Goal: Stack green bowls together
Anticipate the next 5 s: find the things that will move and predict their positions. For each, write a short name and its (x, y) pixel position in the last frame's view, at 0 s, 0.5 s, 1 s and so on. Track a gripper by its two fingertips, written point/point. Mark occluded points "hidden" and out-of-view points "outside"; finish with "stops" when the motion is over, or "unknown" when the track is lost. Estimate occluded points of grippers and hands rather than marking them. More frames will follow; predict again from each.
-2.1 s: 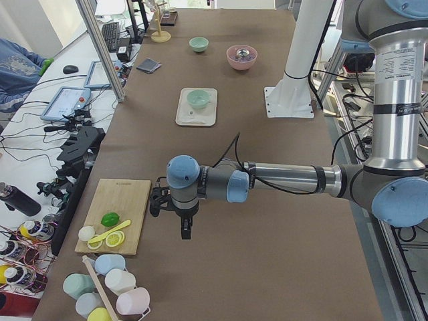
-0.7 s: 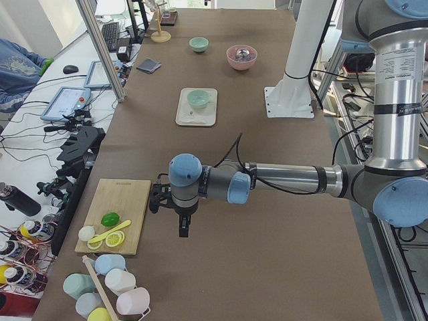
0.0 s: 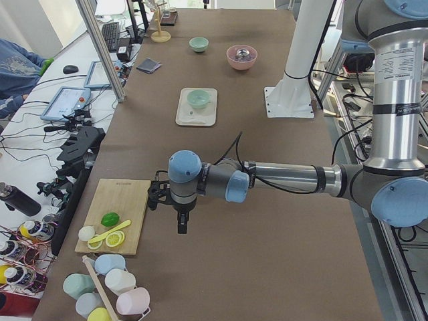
green bowl: (199, 44) (199, 44) (199, 44) (199, 44) (199, 44) (197, 44) (194, 44) (192, 53) (190, 63) (189, 69) (189, 72)
robot's left gripper: (183, 229)/(185, 205) (178, 209)/(180, 187) (173, 197)/(176, 177) (171, 195)/(174, 176) (171, 197)/(174, 177) (171, 197)/(173, 178) (171, 204)/(174, 185) (181, 198)/(184, 182) (186, 193)/(189, 183) (188, 192)/(189, 188) (189, 187)/(189, 187)
robot's right gripper: (204, 9)/(206, 5) (205, 17)/(206, 12) (200, 29)/(201, 23) (195, 40)/(196, 34) (196, 42)/(196, 37) (197, 41)/(197, 41) (195, 40)/(195, 40) (189, 48)/(189, 48) (190, 59)/(190, 59) (191, 66)/(191, 66) (191, 68)/(191, 68)

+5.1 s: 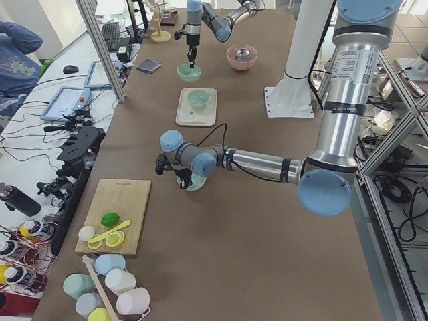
green bowl: (189, 72) (191, 75) (193, 80) (196, 85) (197, 90) (198, 94) stops
green bowl: (191, 179) (191, 179) (191, 179) (191, 179) (191, 179) (191, 179) (190, 161) (187, 132) (188, 110) (195, 98) (198, 94)
robot's left gripper: (190, 185)/(190, 185) (190, 183)/(191, 180) (186, 193)/(189, 180) (186, 197)/(189, 183) (186, 197)/(189, 183) (187, 198)/(190, 185) (190, 183)/(190, 182) (182, 147)/(182, 146) (191, 113)/(191, 113) (195, 101)/(195, 101) (199, 97)/(199, 96)
robot's right gripper: (191, 68)/(191, 68) (191, 70)/(191, 69) (196, 76)/(196, 76) (200, 82)/(200, 82) (198, 85)/(198, 84) (194, 80)/(197, 76) (186, 65)/(192, 61) (184, 43)/(189, 40) (192, 32)/(194, 28) (200, 27)/(200, 21) (201, 26)/(201, 20)

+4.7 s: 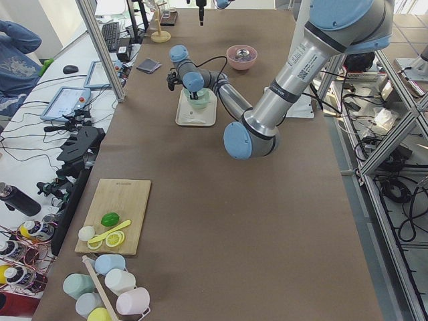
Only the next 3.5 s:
robot's left gripper: (196, 100)/(196, 99) (199, 96)/(199, 96) (195, 101)/(195, 94) (190, 107)/(190, 93) (176, 151)/(182, 135) (174, 215)/(185, 196) (182, 235)/(192, 213) (184, 237)/(194, 214)
robot's right gripper: (201, 26)/(201, 21) (201, 25)/(201, 20) (200, 24)/(201, 19) (200, 22)/(200, 17) (197, 20)/(196, 15) stops

